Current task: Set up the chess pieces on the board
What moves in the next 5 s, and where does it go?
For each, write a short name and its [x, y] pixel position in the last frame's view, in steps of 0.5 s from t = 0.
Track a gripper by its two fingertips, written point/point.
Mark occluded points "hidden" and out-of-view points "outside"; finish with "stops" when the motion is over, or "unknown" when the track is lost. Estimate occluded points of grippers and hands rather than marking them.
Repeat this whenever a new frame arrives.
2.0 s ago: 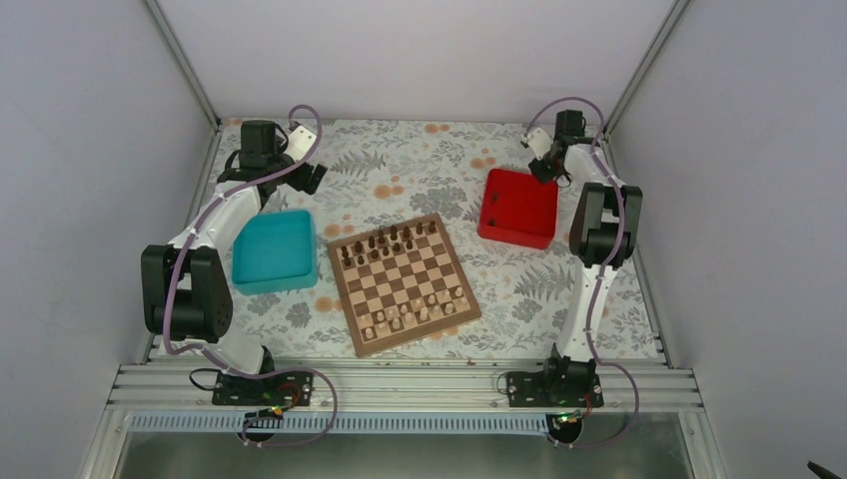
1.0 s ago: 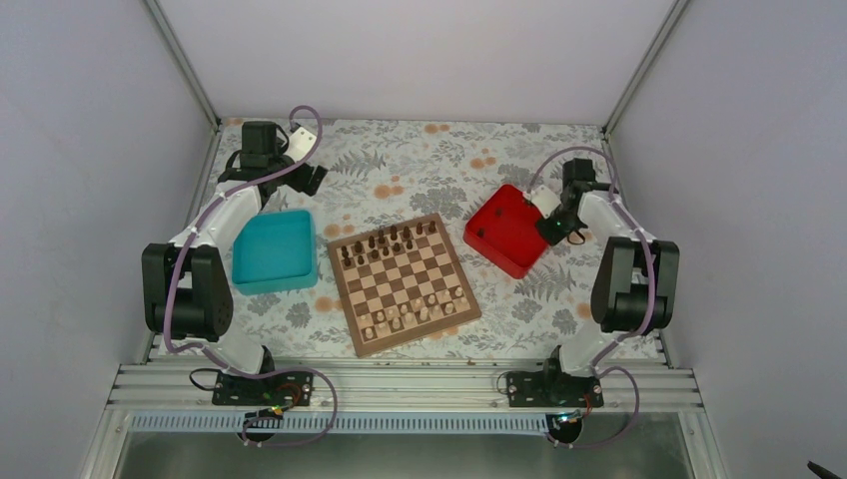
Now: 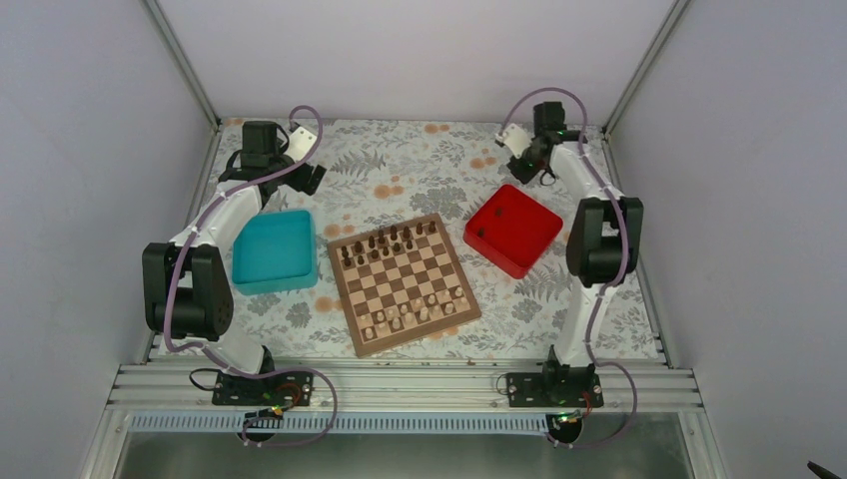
red square tray: [513, 230] [513, 230] [515, 234] [529, 253] [537, 265] stops
dark chess pawn: [499, 210] [499, 210] [502, 214] [519, 231] [531, 242] stops
dark chess pawn: [480, 232] [480, 232] [483, 234] [496, 246] [504, 253] stops
robot's right gripper: [514, 168]/[515, 167] [492, 175]/[492, 175] [496, 187]/[496, 187] [521, 214]/[522, 214] [536, 205]/[544, 199] [528, 248]/[539, 240] [524, 248]/[534, 241] [526, 242]/[537, 236] [529, 241]/[540, 235] [530, 243]/[540, 238] [529, 240]/[533, 238]

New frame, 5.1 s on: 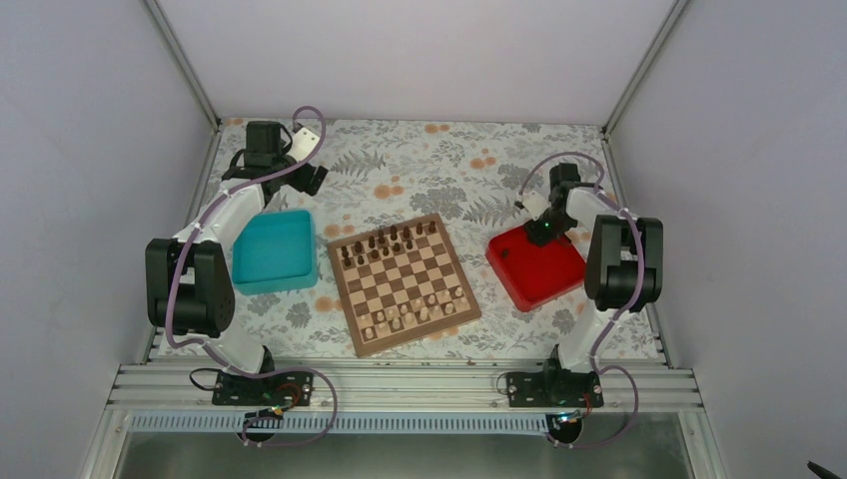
dark chess pawn: [532, 241] hidden hidden hidden hidden [422, 241] stops
robot's right gripper: [531, 240]/[533, 238] [512, 198]/[515, 195] [446, 224]/[447, 221] [420, 243]/[422, 240] [416, 239]/[417, 236] [418, 241]/[419, 239] [418, 243]/[422, 237] [438, 225]/[445, 212] [508, 255]/[519, 244] [508, 255]/[519, 245] [503, 257]/[511, 248]

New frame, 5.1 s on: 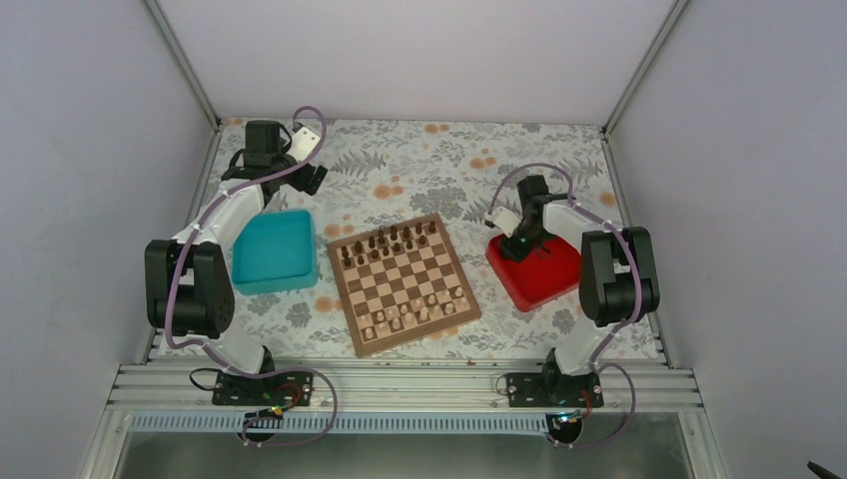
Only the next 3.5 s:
dark chess pawn: [504, 253] hidden hidden hidden hidden hidden [434, 238] [434, 238]
robot's right gripper: [504, 256]/[509, 251] [511, 227]/[514, 224] [472, 219]/[474, 215] [443, 233]/[444, 230] [434, 239]/[435, 236] [435, 239]/[436, 235] [436, 242]/[440, 232] [477, 190]/[506, 162]

